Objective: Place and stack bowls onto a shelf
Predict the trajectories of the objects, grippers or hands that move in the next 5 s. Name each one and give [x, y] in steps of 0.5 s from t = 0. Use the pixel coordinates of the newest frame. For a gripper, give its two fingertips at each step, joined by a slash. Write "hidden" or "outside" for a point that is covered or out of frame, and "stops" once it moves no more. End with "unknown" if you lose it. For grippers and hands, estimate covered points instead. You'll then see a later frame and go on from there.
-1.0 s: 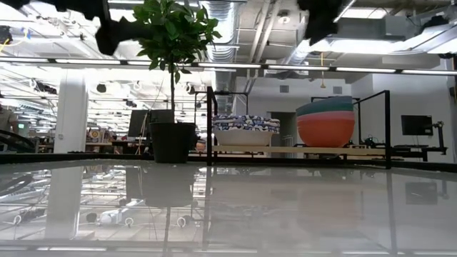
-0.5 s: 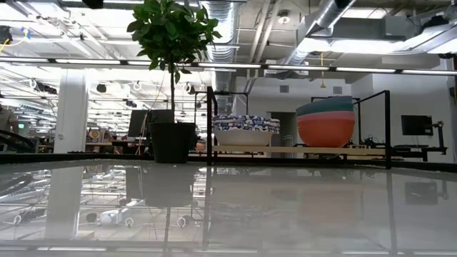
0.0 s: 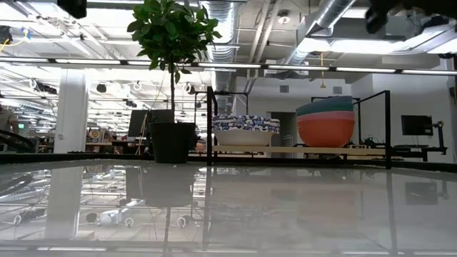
robot's left gripper: outside [107, 30]/outside [114, 52]/[91, 24] [114, 71]/[96, 42] [114, 71]/[96, 42] [114, 71]/[96, 42] [116, 70]/[97, 47] [116, 73]/[99, 51] stops
robot's right gripper: outside [376, 14]/[358, 35] [371, 43]/[356, 60] [371, 63]/[357, 79] stops

